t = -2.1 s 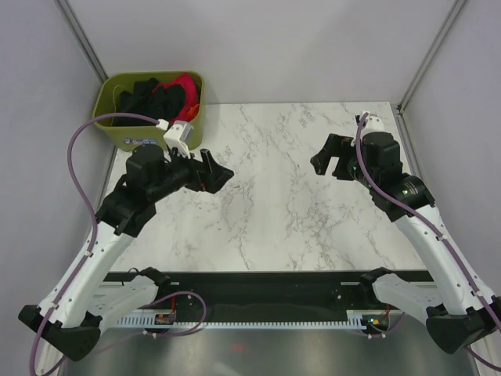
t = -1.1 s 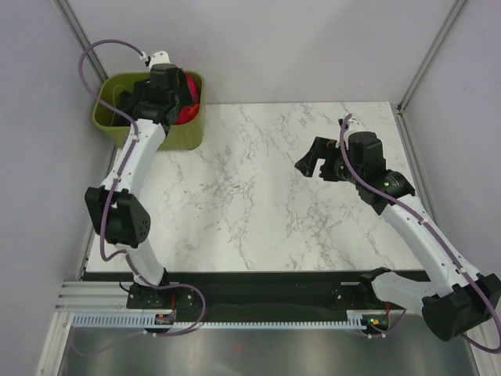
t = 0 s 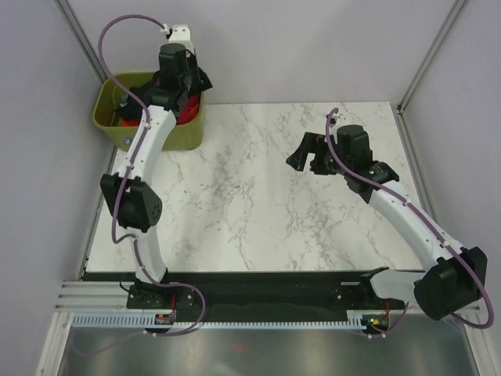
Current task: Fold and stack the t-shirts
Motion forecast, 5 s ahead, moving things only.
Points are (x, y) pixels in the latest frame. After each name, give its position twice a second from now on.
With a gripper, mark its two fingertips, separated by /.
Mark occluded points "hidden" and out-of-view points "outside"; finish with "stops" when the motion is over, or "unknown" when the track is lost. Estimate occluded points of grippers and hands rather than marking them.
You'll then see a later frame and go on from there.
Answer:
black t-shirt: (163, 92) (238, 114) (277, 219) (277, 219) (277, 219) (277, 219) (277, 219) (279, 213) (286, 175) (278, 173) (286, 206)
robot's left gripper: (193, 69)/(193, 69) (206, 83)/(206, 83) (216, 206)/(229, 205) (232, 221)/(248, 224) (237, 221)/(239, 222) (234, 221)/(234, 221) (232, 222)/(232, 222) (232, 223)/(232, 223) (219, 112)/(219, 112) (204, 203)/(208, 202) (242, 181)/(256, 183)
robot's right gripper: (288, 160)/(309, 163) (299, 161)/(322, 164) (314, 197)/(336, 205) (316, 229)/(327, 237) (300, 240)/(308, 245) (300, 254)/(306, 257) (303, 252)/(310, 256) (301, 252)/(301, 252) (360, 110)/(360, 110) (374, 166)/(374, 166) (352, 197)/(352, 197)

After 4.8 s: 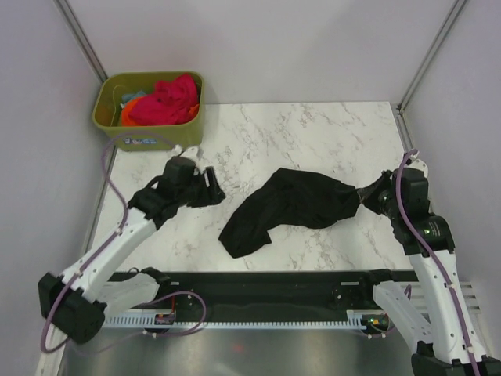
black t-shirt: (287, 206) (285, 207) (284, 207) (284, 207) (284, 207) (284, 186) (312, 146) (292, 179) (292, 199) (303, 195) (318, 207)
robot's left gripper: (209, 197)/(225, 196) (275, 178)/(288, 181) (274, 176)/(287, 174) (277, 185)/(286, 179) (277, 185)/(280, 183) (270, 154)/(270, 154) (200, 107)/(200, 107) (216, 228)/(216, 228) (216, 237)/(216, 237) (216, 150)/(216, 150) (167, 183)/(167, 183)
robot's right gripper: (359, 191)/(359, 191) (345, 201)/(345, 201) (340, 202)/(340, 202) (339, 204)/(339, 204) (337, 204)/(337, 204) (355, 175)/(355, 175) (436, 74)/(436, 74) (402, 191)/(402, 191) (380, 213)/(380, 213) (411, 124)/(411, 124) outside

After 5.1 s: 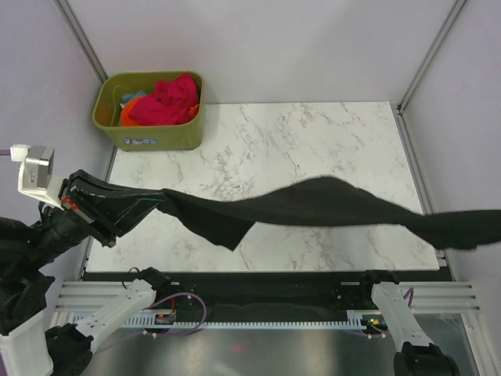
black t-shirt: (321, 210) (322, 218) (309, 113) (297, 125) (291, 164) (290, 181) (291, 181) (292, 178) stops
robot's left gripper: (167, 189)/(167, 189) (232, 143)/(232, 143) (223, 42)/(223, 42) (225, 151)/(225, 151) (226, 223)/(226, 223) (226, 235)/(226, 235) (228, 219)/(228, 219) (223, 208)/(223, 208) (219, 206)/(219, 206) (216, 203)/(218, 203) (216, 191)/(226, 189)
robot's right gripper: outside (411, 100)/(411, 100) (416, 23)/(416, 23) (408, 98)/(408, 98) (384, 205)/(384, 205) (381, 202)/(381, 202) (368, 184)/(368, 184) (363, 173)/(363, 173) (360, 162)/(360, 162) (354, 156)/(354, 156) (348, 148)/(354, 151)

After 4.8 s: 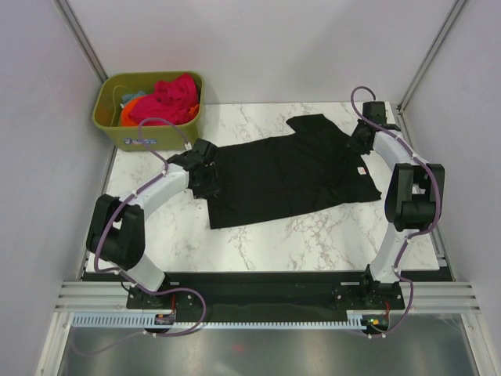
black t-shirt: (290, 175) (290, 175) (290, 175) (290, 175) (289, 175) (287, 176) (284, 178) (284, 180) (284, 180) (300, 190) (305, 192)
robot's left gripper: (207, 197)/(217, 195) (225, 209)/(232, 207) (219, 224)/(223, 223) (219, 224)/(223, 223) (218, 224)/(222, 223) (216, 224)/(221, 223) (213, 230)/(219, 229) (212, 230)/(218, 229) (212, 230)/(218, 229) (216, 241)/(226, 241) (213, 186)/(226, 183)
robot's right gripper: (350, 149)/(353, 150) (344, 169)/(350, 174) (333, 181)/(337, 185) (332, 182)/(332, 182) (328, 173)/(328, 173) (313, 165)/(317, 168) (356, 171)/(362, 175) (373, 189)/(378, 193) (376, 198)/(376, 198) (394, 209)/(394, 209) (394, 172)/(404, 180)

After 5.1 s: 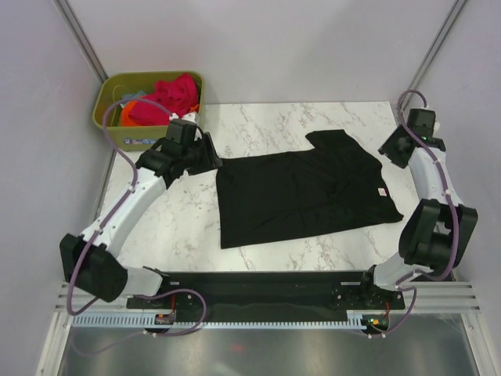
robot's left gripper: (209, 167)/(222, 164) (222, 147)/(232, 146) (222, 151)/(232, 151) (219, 157)/(229, 157) (219, 158)/(228, 158) (217, 159)/(227, 159) (222, 160)/(222, 160) (226, 156)/(226, 156) (227, 157)/(227, 157) (228, 167)/(228, 167) (231, 170)/(231, 170)
robot's right gripper: (381, 153)/(391, 160) (345, 127)/(353, 131) (335, 126)/(343, 129) (334, 123)/(342, 127) (332, 123)/(340, 125) (333, 125)/(339, 126) (334, 126)/(339, 127) (338, 128)/(338, 128) (342, 127)/(342, 127) (340, 124)/(342, 124) (302, 138)/(305, 138)

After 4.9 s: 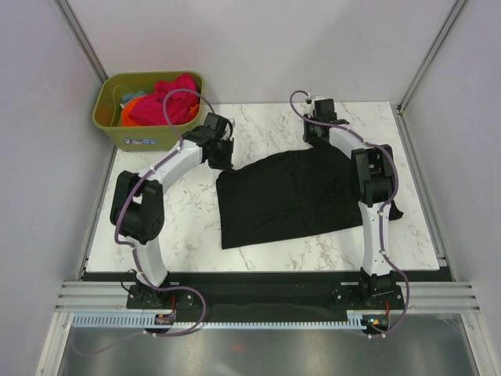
black t-shirt: (310, 194) (310, 194) (310, 194) (310, 194) (310, 194) (310, 194) (310, 194) (310, 196) (312, 200) (309, 205) (307, 208)
robot's left gripper: (231, 169)/(231, 169) (233, 170)/(233, 170) (234, 171)/(234, 171) (234, 171)/(234, 171) (234, 171)/(234, 171) (234, 171)/(234, 171) (234, 173)/(234, 173) (227, 174)/(227, 174) (226, 185)/(226, 185) (224, 196)/(224, 196) (222, 207)/(222, 207)
robot's right gripper: (306, 138)/(309, 138) (302, 136)/(306, 134) (303, 136)/(307, 135) (304, 136)/(307, 134) (302, 131)/(307, 129) (305, 133)/(311, 131) (311, 135)/(311, 135) (336, 138)/(336, 138) (366, 151)/(366, 151) (360, 174)/(360, 174) (361, 190)/(361, 190)

